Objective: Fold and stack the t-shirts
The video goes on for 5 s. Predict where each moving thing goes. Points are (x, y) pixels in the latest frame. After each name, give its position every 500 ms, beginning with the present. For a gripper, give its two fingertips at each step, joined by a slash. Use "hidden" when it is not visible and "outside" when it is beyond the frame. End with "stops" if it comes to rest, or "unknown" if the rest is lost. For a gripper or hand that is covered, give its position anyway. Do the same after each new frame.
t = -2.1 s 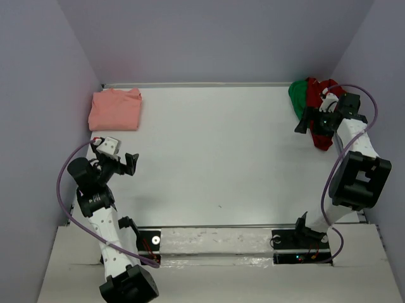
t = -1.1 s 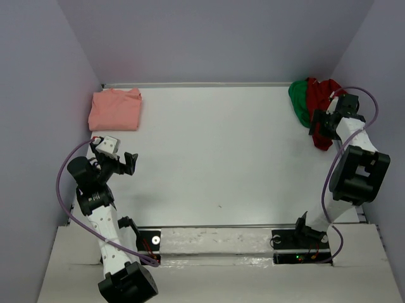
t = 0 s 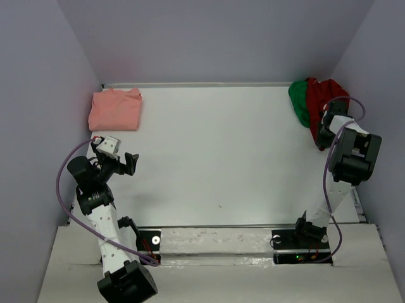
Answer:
dark red t-shirt: (325, 110) (327, 104) (327, 98) (284, 141) (236, 189) (232, 191) (232, 191) (232, 190) (231, 188) (229, 180) (230, 158)
robot's left gripper: (117, 146)/(137, 154) (117, 146)/(138, 154) (117, 145)/(138, 154) (116, 146)/(137, 154) (116, 145)/(137, 154) (124, 145)/(143, 155) (139, 142)/(155, 154) (135, 140)/(152, 152) stops
robot's right gripper: (322, 148)/(324, 148) (321, 145)/(321, 145) (339, 76)/(339, 76) (269, 102)/(269, 102) (256, 137)/(262, 127) (256, 162)/(264, 155) (255, 167)/(262, 162) (222, 180)/(222, 180) (223, 191)/(223, 191) (216, 162)/(216, 162) (236, 125)/(236, 125)

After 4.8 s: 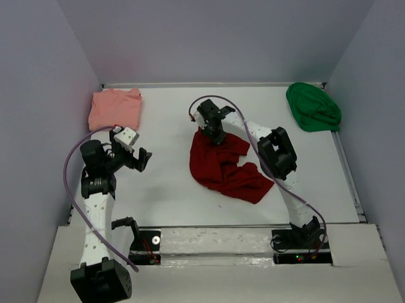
dark red t-shirt: (226, 165) (236, 150) (239, 145) stops
robot's left gripper: (133, 141)/(151, 153) (133, 141)/(151, 153) (133, 141)/(151, 153) (163, 131)/(176, 146) (202, 152)/(210, 168) (228, 148)/(235, 165) (244, 172)/(247, 190) (248, 161)/(254, 179) (252, 172)/(257, 190) (249, 175)/(251, 184) (244, 180)/(244, 180)
robot's right gripper: (220, 141)/(220, 141) (256, 114)/(256, 114) (267, 102)/(267, 102) (288, 113)/(303, 107) (305, 129)/(322, 126) (305, 130)/(321, 126) (304, 131)/(319, 128) (303, 132)/(317, 129) (302, 133)/(316, 130) stops

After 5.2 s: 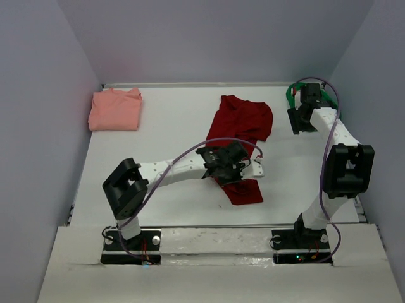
dark red t-shirt: (238, 145) (229, 146) (221, 145) (214, 142) (208, 140) (207, 140) (209, 142) (218, 145) (226, 148) (230, 150) (230, 150)
robot's left gripper: (231, 181)/(231, 181) (195, 187)/(195, 187) (179, 176)/(179, 176) (164, 163)/(164, 163) (152, 154)/(152, 154) (150, 148)/(152, 153) (143, 140)/(151, 156) (124, 123)/(137, 138) (122, 128)/(136, 143) (127, 133)/(141, 147) (128, 135)/(142, 149)
robot's right gripper: (300, 133)/(314, 129) (292, 133)/(304, 130) (275, 130)/(283, 127) (258, 120)/(262, 119) (244, 120)/(249, 118) (242, 135)/(242, 135) (250, 139)/(250, 139) (269, 150)/(269, 150) (277, 147)/(277, 147) (267, 128)/(273, 124) (266, 137)/(272, 133)

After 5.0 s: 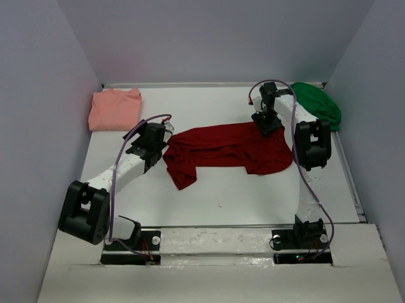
dark red t-shirt: (230, 150) (230, 150) (230, 150) (230, 150) (230, 150) (230, 150) (230, 150) (229, 149) (227, 148) (224, 139) (219, 112)
robot's left gripper: (128, 135)/(142, 149) (128, 136)/(143, 150) (136, 140)/(151, 155) (168, 140)/(178, 154) (175, 146)/(184, 159) (172, 143)/(182, 156) (171, 148)/(180, 160) (175, 155)/(175, 155) (157, 130)/(157, 130) (146, 121)/(146, 121) (136, 91)/(136, 91)
robot's right gripper: (266, 137)/(272, 133) (273, 136)/(276, 134) (275, 136)/(275, 136) (274, 137)/(274, 137) (274, 137)/(274, 137) (274, 137)/(274, 137) (274, 137)/(274, 137) (275, 137)/(275, 137) (282, 126)/(282, 126) (287, 110)/(287, 110) (298, 77)/(298, 77)

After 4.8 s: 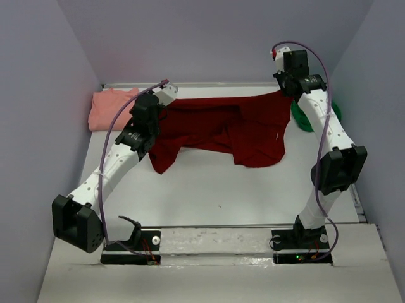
dark red t-shirt: (223, 128) (214, 87) (223, 106) (228, 121) (222, 134) (218, 143) stops
robot's left gripper: (138, 100)/(138, 100) (122, 72)/(122, 72) (103, 76)/(103, 76) (112, 71)/(112, 71) (137, 88)/(152, 93) (159, 82)/(177, 93) (134, 125)/(153, 136) (126, 139)/(144, 151) (127, 155)/(144, 166) (125, 163)/(141, 171) (125, 164)/(141, 172)
robot's right gripper: (294, 87)/(294, 87) (324, 54)/(324, 54) (361, 60)/(361, 60) (348, 49)/(348, 49) (280, 84)/(292, 80) (280, 91)/(299, 83) (286, 129)/(298, 124) (279, 162)/(290, 159) (275, 170)/(285, 167) (274, 174)/(283, 172) (272, 178)/(277, 177)

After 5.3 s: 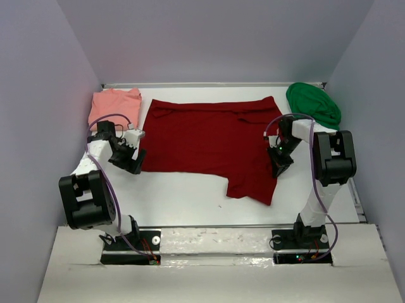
dark red t-shirt: (218, 143) (218, 143) (218, 143) (218, 143) (218, 143) (218, 142) (218, 145) (213, 146) (208, 125) (217, 86) (234, 144)
robot's left gripper: (125, 164)/(141, 172) (129, 171)/(144, 176) (134, 168)/(145, 171) (137, 169)/(142, 171) (137, 170)/(140, 171) (140, 168)/(140, 168) (131, 137)/(131, 137) (124, 101)/(124, 101) (131, 79)/(131, 79) (128, 94)/(128, 94) (129, 123)/(129, 123)
robot's right gripper: (274, 177)/(274, 177) (274, 177)/(274, 177) (274, 177)/(274, 177) (274, 177)/(274, 177) (274, 177)/(274, 177) (276, 176)/(276, 176) (289, 146)/(289, 146) (296, 116)/(296, 116) (276, 78)/(276, 78) (299, 80)/(299, 80) (306, 110)/(306, 110)

